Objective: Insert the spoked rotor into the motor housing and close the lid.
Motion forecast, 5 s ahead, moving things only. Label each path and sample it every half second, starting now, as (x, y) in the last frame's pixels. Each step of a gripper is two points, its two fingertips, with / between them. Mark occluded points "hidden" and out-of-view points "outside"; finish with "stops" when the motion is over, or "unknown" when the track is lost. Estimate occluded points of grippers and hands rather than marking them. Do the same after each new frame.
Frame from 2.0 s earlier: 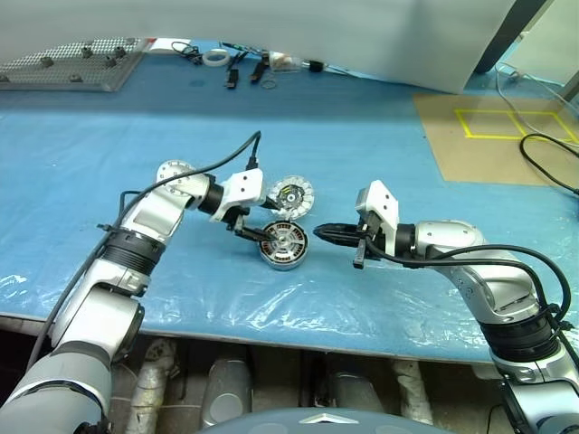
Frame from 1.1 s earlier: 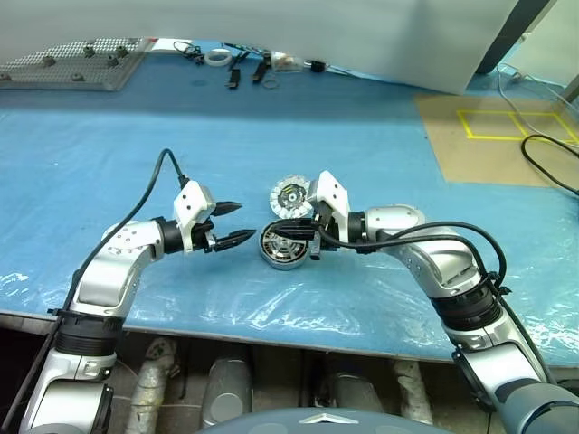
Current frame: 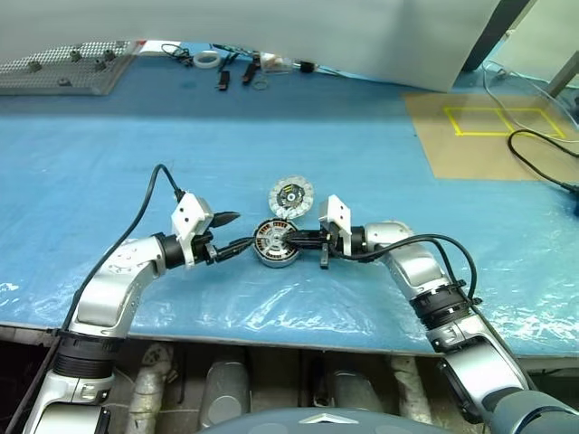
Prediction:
round silver motor lid: (291, 197) (292, 197) (294, 197) (293, 197) (299, 197) (305, 199) (307, 199) (305, 199) (302, 198) stops
left gripper: (255, 240)/(241, 215) (263, 241)/(248, 217) (261, 238)/(246, 214) (262, 187)/(244, 173) (264, 185)/(254, 180) (280, 190)/(273, 186) (261, 188)/(254, 184) (254, 227)/(247, 217) (257, 245)/(250, 233) (255, 249)/(246, 239) (255, 245)/(245, 235)
right gripper: (281, 240)/(284, 235) (270, 232)/(273, 229) (272, 220)/(276, 216) (274, 222)/(278, 218) (280, 228)/(283, 224) (281, 236)/(285, 232) (286, 239)/(288, 232) (297, 252)/(293, 233) (304, 273)/(288, 242) (302, 270)/(290, 249) (299, 263)/(295, 253)

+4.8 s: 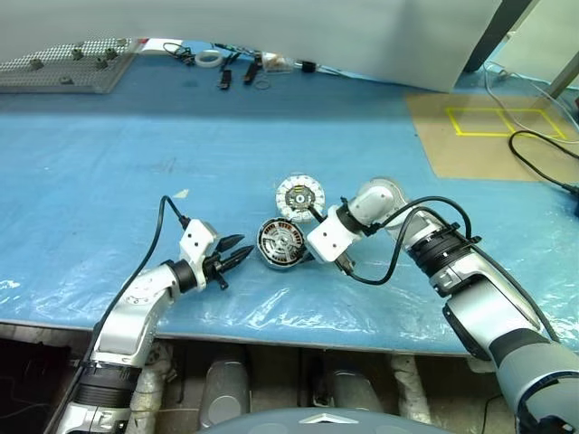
spoked metal rotor: (282, 241) (285, 244) (287, 247) (283, 249) (281, 250) (285, 250) (288, 250) (289, 251) (290, 256) (290, 262) (290, 262)
round motor housing: (281, 244) (283, 247) (285, 250) (282, 253) (281, 253) (285, 254) (288, 254) (289, 254) (290, 259) (290, 265) (290, 265)
round silver motor lid: (300, 198) (294, 200) (287, 201) (277, 203) (276, 203) (281, 203) (284, 203) (289, 203) (296, 208) (300, 216) (300, 218)
left gripper: (254, 246)/(244, 236) (256, 244)/(246, 234) (257, 242)/(248, 232) (258, 241)/(249, 231) (245, 219)/(236, 210) (253, 197)/(246, 190) (273, 197)/(267, 192) (291, 185)/(285, 180) (302, 183)/(297, 179) (307, 198)/(304, 194) (311, 205)/(308, 202)
right gripper: (298, 262)/(294, 252) (301, 263)/(297, 253) (305, 264)/(300, 254) (307, 257)/(295, 245) (291, 230)/(286, 223) (280, 216)/(282, 212) (290, 218)/(293, 214) (300, 221)/(303, 216) (302, 220)/(305, 216) (304, 221)/(306, 216) (309, 214)/(311, 206)

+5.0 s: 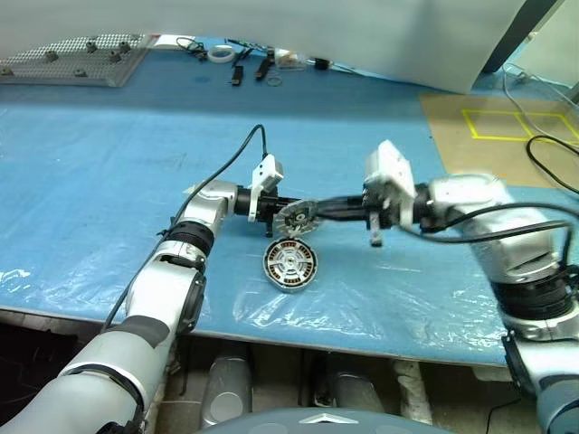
round motor housing: (290, 265) (290, 265) (291, 266) (291, 267) (289, 266) (287, 266) (286, 266) (285, 266) (282, 263) (279, 259) (275, 257)
round silver motor lid: (300, 218) (303, 222) (302, 244) (301, 262) (300, 261) (298, 260) (297, 260) (296, 259) (290, 256) (283, 252) (277, 252)
left gripper: (311, 205)/(308, 202) (314, 213)/(310, 210) (309, 234)/(306, 230) (311, 243)/(308, 239) (281, 240)/(278, 237) (256, 246)/(252, 244) (253, 257)/(249, 254) (251, 268)/(247, 265) (249, 262)/(245, 259) (246, 257)/(242, 254) (245, 255)/(242, 252)
right gripper: (309, 214)/(311, 206) (318, 149)/(319, 144) (313, 161)/(315, 156) (306, 172)/(308, 167) (305, 235)/(305, 208) (302, 274)/(302, 234) (300, 275)/(299, 236) (299, 277)/(296, 238) (293, 272)/(289, 238) (285, 268)/(281, 235) (279, 267)/(276, 234)

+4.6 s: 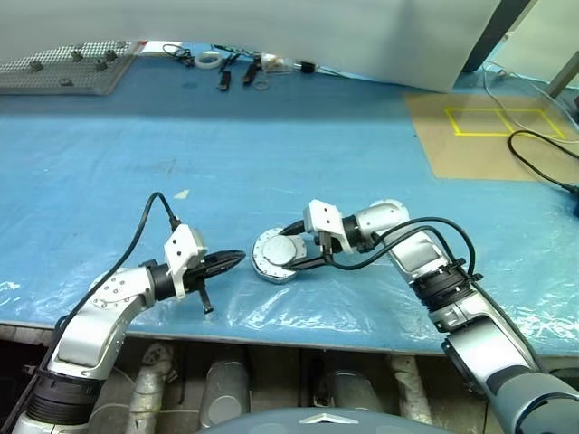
left gripper: (245, 255)/(242, 252) (245, 255)/(242, 252) (245, 255)/(242, 252) (245, 254)/(242, 252) (250, 252)/(246, 249) (254, 248)/(251, 245) (260, 245)/(257, 243) stops
right gripper: (282, 268)/(279, 234) (278, 266)/(275, 234) (274, 265)/(272, 233) (272, 264)/(270, 233) (276, 263)/(274, 232) (278, 264)/(274, 232) (276, 264)/(274, 232) (277, 264)/(275, 233) (278, 260)/(278, 228) (279, 254)/(282, 222) (283, 235)/(289, 208)

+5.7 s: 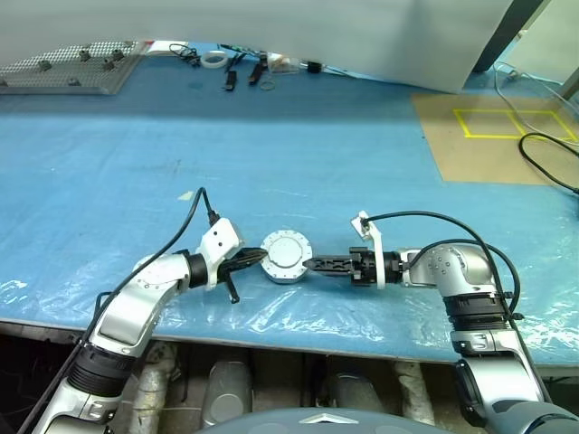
round motor housing: (286, 259) (281, 254) (277, 250) (271, 245) (268, 218) (264, 185) (268, 175) (277, 171) (273, 175) (271, 171) (268, 170)
round silver motor lid: (286, 254) (281, 250) (276, 246) (271, 241) (267, 215) (263, 183) (267, 171) (277, 167) (272, 172) (271, 168) (268, 167)
left gripper: (268, 253)/(264, 250) (264, 249)/(260, 247) (258, 247)/(254, 244) (252, 245)/(248, 242) (224, 217)/(221, 220) (239, 204)/(233, 212) (263, 178)/(258, 187) (275, 159)/(271, 172) (296, 165)/(290, 177) (289, 154)/(284, 166) (285, 155)/(280, 166)
right gripper: (302, 263)/(309, 267) (289, 257)/(297, 261) (289, 256)/(297, 259) (283, 251)/(291, 256) (280, 226)/(288, 231) (280, 193)/(286, 198) (284, 183)/(290, 189) (289, 184)/(296, 190) (285, 187)/(292, 193) (283, 185)/(290, 191) (280, 185)/(288, 191)

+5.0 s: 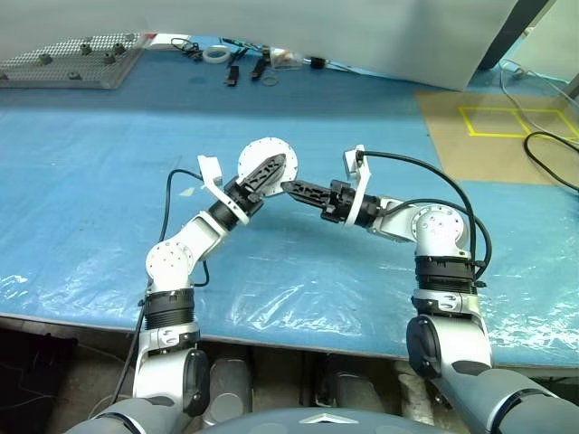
round motor housing: (268, 170) (263, 165) (260, 159) (219, 159) (186, 174) (174, 181) stops
round silver motor lid: (268, 167) (263, 162) (260, 155) (218, 156) (185, 170) (173, 177) stops
left gripper: (285, 155)/(280, 166) (280, 147)/(277, 160) (277, 141)/(274, 153) (235, 144)/(233, 155) (199, 161)/(198, 171) (167, 168)/(169, 180) (203, 182)/(196, 182) (239, 197)/(223, 184) (267, 207)/(244, 185) (262, 206)/(239, 185) (258, 205)/(234, 185)
right gripper: (280, 185)/(288, 191) (276, 179)/(282, 186) (273, 183)/(281, 191) (272, 186)/(280, 193) (268, 193)/(276, 200) (267, 197)/(275, 203) (279, 200)/(290, 199) (291, 204)/(305, 196) (302, 208)/(318, 195) (296, 211)/(312, 197) (289, 213)/(306, 198)

